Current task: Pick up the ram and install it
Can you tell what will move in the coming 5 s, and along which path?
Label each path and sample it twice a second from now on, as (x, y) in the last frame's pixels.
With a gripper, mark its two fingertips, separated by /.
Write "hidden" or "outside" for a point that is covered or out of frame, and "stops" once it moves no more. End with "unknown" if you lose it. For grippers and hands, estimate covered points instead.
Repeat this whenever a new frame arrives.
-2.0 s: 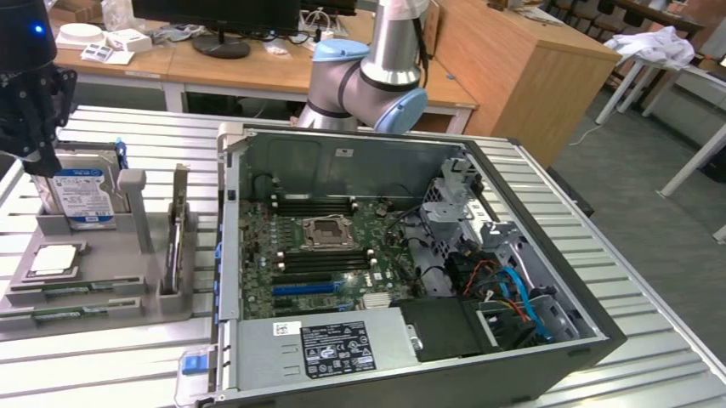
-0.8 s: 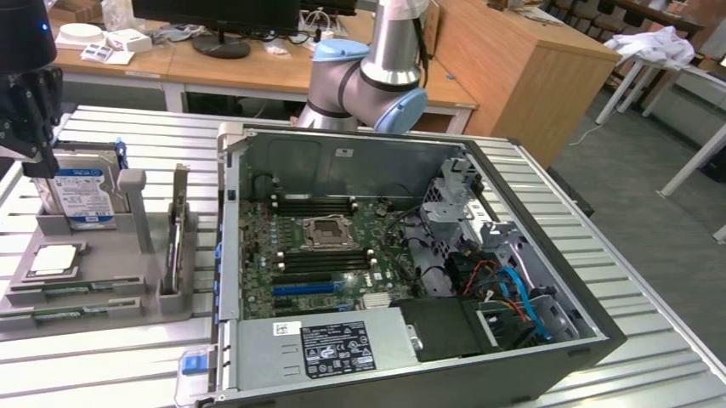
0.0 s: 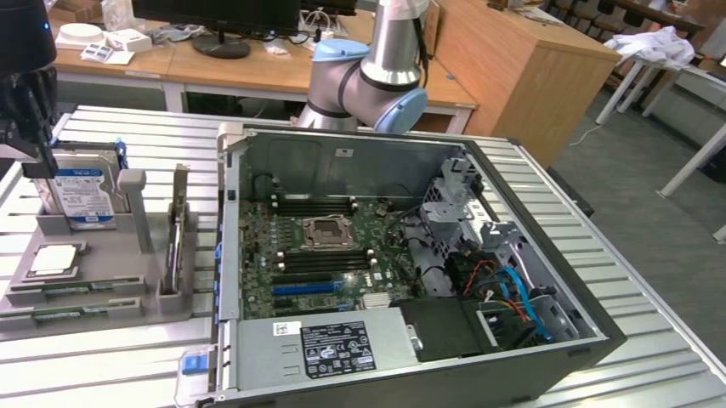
gripper: (44, 173)/(44, 173) (44, 173)/(44, 173) (44, 173)/(44, 173) (44, 173)/(44, 173) (47, 169)/(42, 177) (47, 169)/(42, 177) (47, 169)/(42, 178) (48, 166)/(41, 180) (49, 170)/(43, 184) (51, 175)/(44, 188) (52, 179)/(46, 192)

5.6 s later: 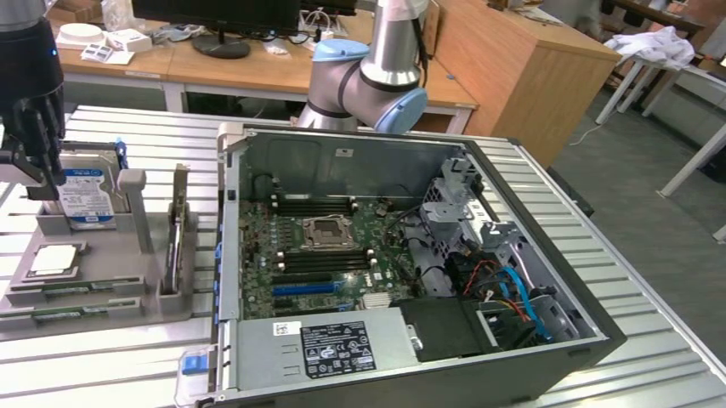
gripper: (53, 183)/(47, 197) (55, 187)/(48, 200) (56, 190)/(50, 204) (59, 199)/(53, 212) (60, 204)/(54, 217) (61, 206)/(55, 220) (62, 209)/(56, 223) (63, 212)/(58, 226) (64, 215)/(59, 229) stops

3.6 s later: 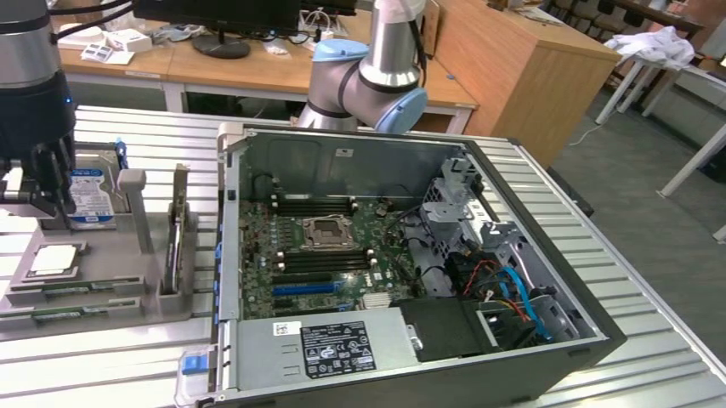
gripper: (63, 213)/(58, 226) (64, 215)/(59, 229) (65, 218)/(60, 232) (66, 220)/(61, 234) (67, 223)/(62, 236) (68, 225)/(62, 239) (69, 227)/(63, 241) (70, 230)/(64, 243) (70, 232)/(65, 246) stops

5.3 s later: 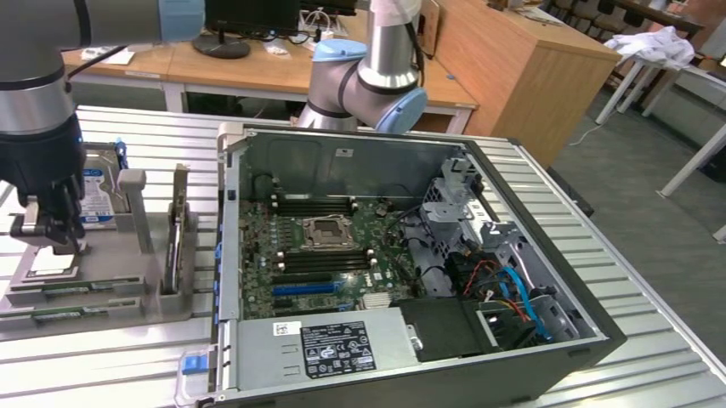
gripper: (72, 238)/(67, 252) (73, 240)/(68, 254) (74, 241)/(68, 255) (73, 242)/(69, 256) (72, 245)/(67, 259) (70, 249)/(65, 263) (68, 253)/(63, 267) (67, 257)/(61, 271) (65, 260)/(60, 275) (64, 264)/(58, 279) (62, 268)/(56, 283)

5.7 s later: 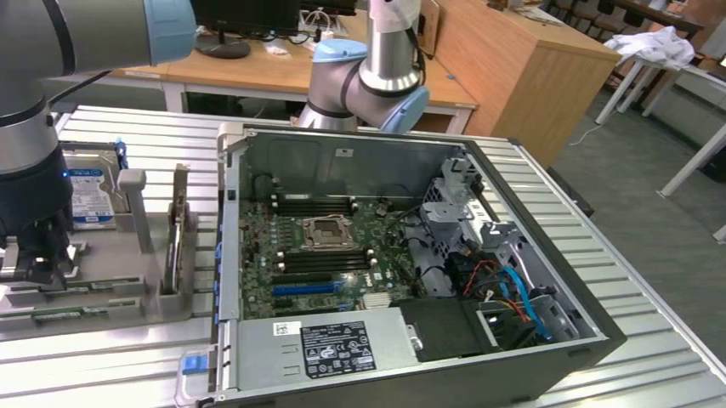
gripper: (60, 271)/(54, 287) (60, 272)/(54, 287) (61, 274)/(56, 290) (63, 277)/(57, 292) (63, 277)/(57, 293) (63, 279)/(58, 294) (64, 281)/(59, 297) stops

